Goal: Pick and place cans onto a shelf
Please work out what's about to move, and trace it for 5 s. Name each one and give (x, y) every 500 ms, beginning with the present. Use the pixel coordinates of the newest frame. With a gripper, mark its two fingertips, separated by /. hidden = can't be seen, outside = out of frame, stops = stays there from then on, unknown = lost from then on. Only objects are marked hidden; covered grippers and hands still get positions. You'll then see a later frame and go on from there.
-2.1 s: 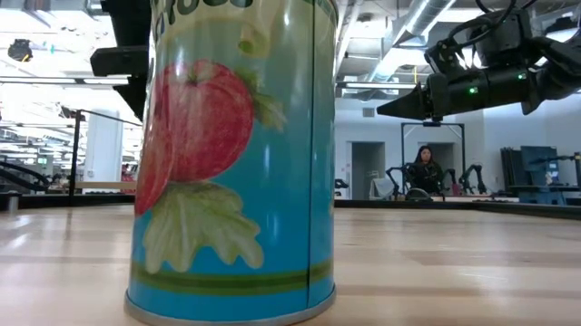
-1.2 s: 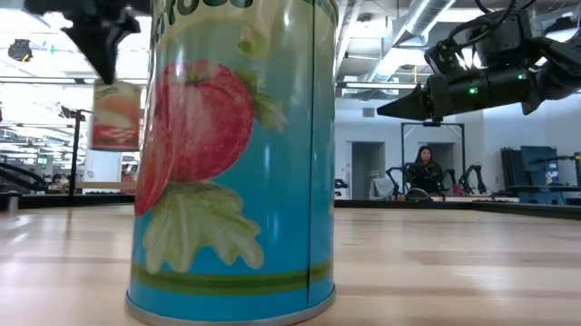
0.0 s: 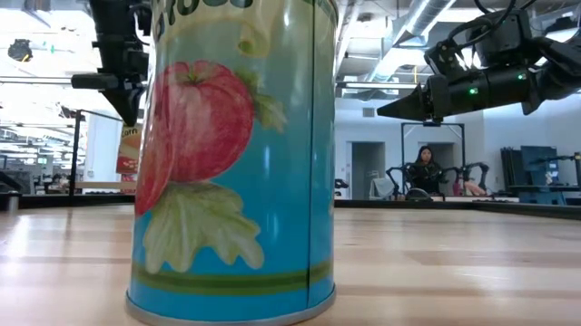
corn can: (139, 149) (139, 151) (140, 154) (141, 158) stops
robot's left gripper: (130, 124)/(130, 124) (131, 127)/(131, 127) (130, 128)/(130, 128) (134, 134)/(134, 134) (133, 134)/(130, 135) (135, 134)/(132, 135) (145, 119)/(143, 120) (188, 82)/(187, 82) (233, 62)/(233, 62) outside outside
robot's right gripper: (378, 110)/(378, 110) (378, 110)/(378, 110) (378, 110)/(378, 110) (378, 110)/(378, 110) (378, 110)/(378, 110) (378, 110)/(378, 110) (378, 110)/(378, 110) (373, 103)/(373, 103) (363, 108)/(363, 108) (380, 94)/(380, 94) (408, 81)/(407, 81)

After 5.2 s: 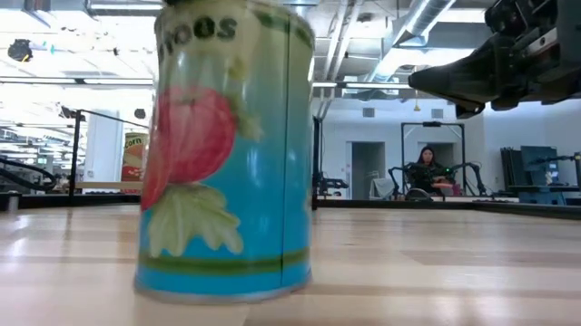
blue tomato can: (229, 151) (200, 123) (172, 138) (213, 138) (244, 138) (255, 149) (255, 153) stops
robot's left gripper: (202, 36)/(178, 24) (188, 42)/(188, 42) (171, 78)/(171, 78) (208, 98)/(208, 98) (239, 104)/(239, 104) (250, 112)/(250, 112) (251, 124)/(251, 125) (253, 124)/(252, 124) (257, 121)/(257, 122) (256, 121)/(256, 122) (261, 112)/(261, 113)
robot's right gripper: (410, 80)/(410, 80) (404, 85)/(404, 85) (402, 90)/(402, 91) stops

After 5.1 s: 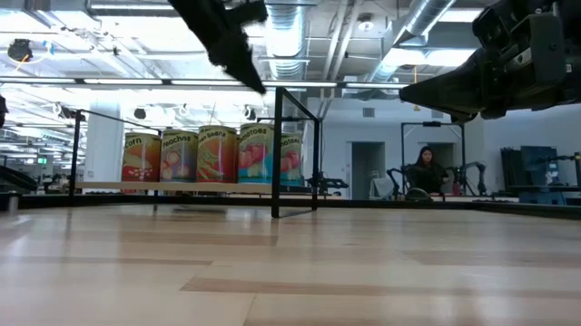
robot's left gripper: (260, 97)/(260, 98) (228, 74)/(228, 74) (195, 83)/(195, 83) (175, 93)/(175, 93) (156, 81)/(156, 81) (157, 84)/(157, 84) stops
robot's right gripper: (401, 93)/(401, 93) (390, 92)/(390, 93) (380, 98)/(379, 98) (400, 108)/(400, 108) (423, 112)/(423, 112) (441, 98)/(441, 98) (445, 93)/(445, 93) stops

